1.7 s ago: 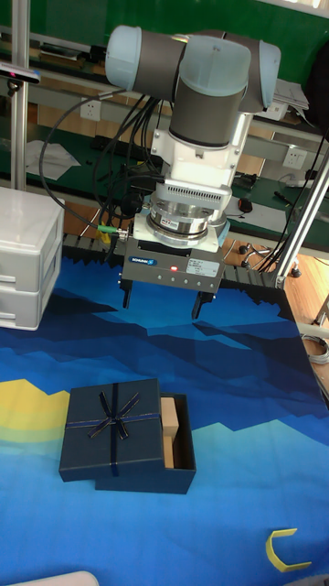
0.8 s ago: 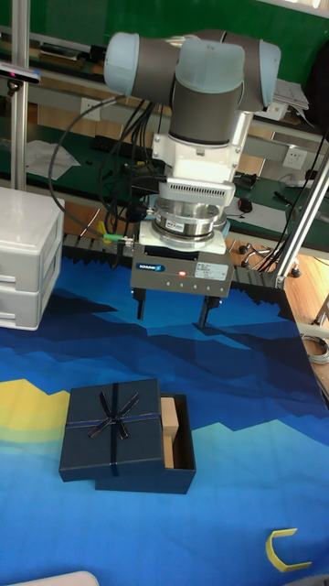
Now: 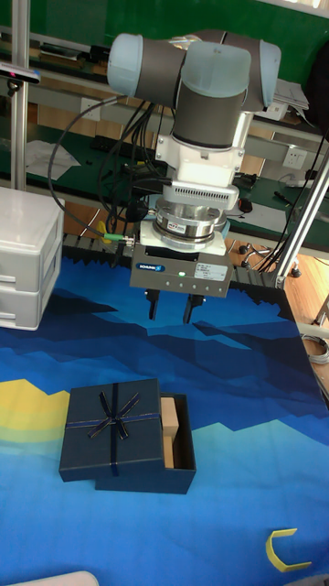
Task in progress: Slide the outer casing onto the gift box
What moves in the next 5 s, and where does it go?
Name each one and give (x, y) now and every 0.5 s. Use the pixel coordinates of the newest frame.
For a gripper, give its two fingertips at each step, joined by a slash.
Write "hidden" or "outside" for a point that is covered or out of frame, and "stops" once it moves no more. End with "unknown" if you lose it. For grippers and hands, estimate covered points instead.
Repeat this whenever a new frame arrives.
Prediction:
robot gripper: (152, 319)/(186, 323) (159, 317)/(171, 319) (161, 315)/(169, 316) (162, 314)/(170, 315) (164, 313)/(172, 314) (165, 320)/(173, 320) (152, 341)/(161, 342) (130, 354)/(139, 354) (116, 358)/(126, 358) (122, 361)/(133, 361) (127, 369)/(138, 369)

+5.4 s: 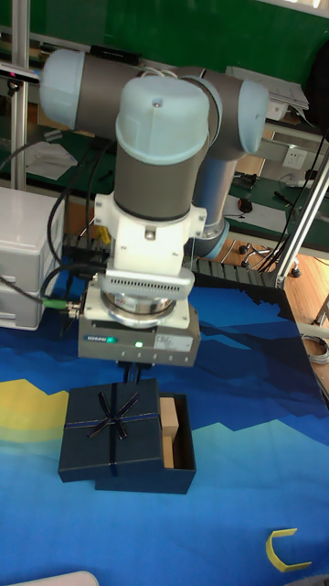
robot gripper: (126, 383)/(136, 384) (108, 406)/(119, 406) (91, 411)/(102, 411) (96, 410)/(107, 410) (108, 409)/(120, 409) (147, 411)/(158, 411) (160, 411)/(171, 411) (166, 404)/(177, 403) (130, 405)/(141, 404) (85, 405)/(96, 404) (58, 412)/(69, 411)

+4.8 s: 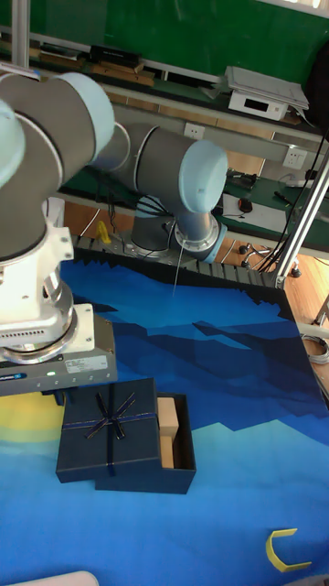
robot gripper: (59, 405)/(70, 404) (56, 422)/(68, 421) (55, 433)/(66, 432) (58, 418)/(68, 417) (58, 415)/(68, 413) (67, 414)/(77, 412) (70, 409)/(81, 408) (66, 399)/(77, 398) (62, 390)/(72, 388) (61, 390)/(71, 388) (65, 406)/(75, 404)

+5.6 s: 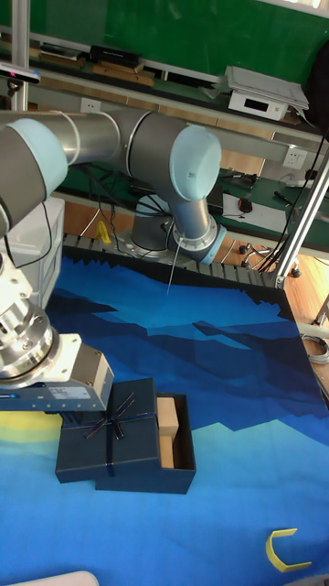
robot gripper: (70, 424)/(80, 423) (75, 425)/(83, 424) (93, 419)/(101, 416) (90, 416)/(98, 413) (54, 419)/(63, 418) (37, 423)/(45, 421) (24, 426)/(33, 425) (27, 424)/(36, 422) (36, 419)/(45, 418) (45, 414)/(54, 413) (42, 413)/(51, 412)

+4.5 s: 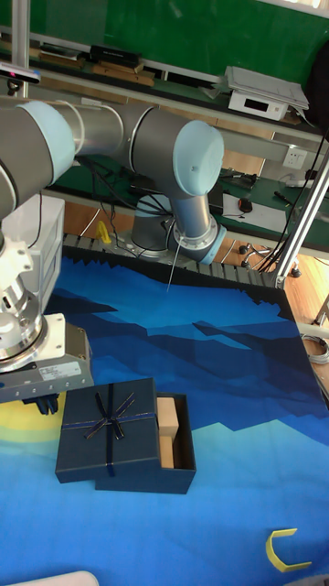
robot gripper: (45, 414)/(54, 413) (42, 413)/(51, 412) (39, 412)/(48, 411) (36, 411)/(45, 409) (38, 425)/(47, 423) (40, 442)/(48, 441) (41, 453)/(49, 452) (37, 438)/(45, 437) (38, 433)/(46, 432) (44, 435)/(52, 434) (50, 436)/(59, 435)

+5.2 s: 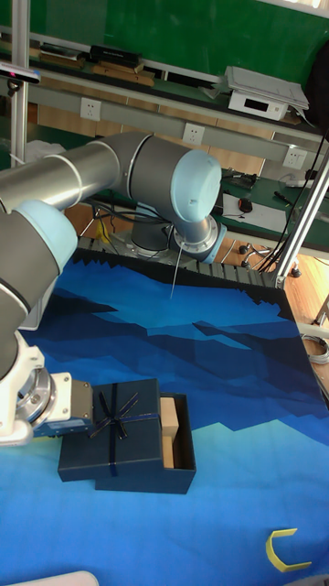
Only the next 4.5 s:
dark blue gift box lid with ribbon bow: (112, 429) (112, 429) (113, 429) (114, 429) (116, 429) (117, 429) (119, 429) (124, 429) (130, 429) (134, 428)
robot gripper: (53, 437)/(61, 436) (53, 438)/(62, 437) (54, 439)/(62, 438) (55, 441)/(63, 440) (56, 442)/(65, 441) (58, 442)/(67, 440) (60, 441)/(68, 440) (66, 441)/(74, 440) (72, 441)/(80, 440) (75, 441)/(83, 440)

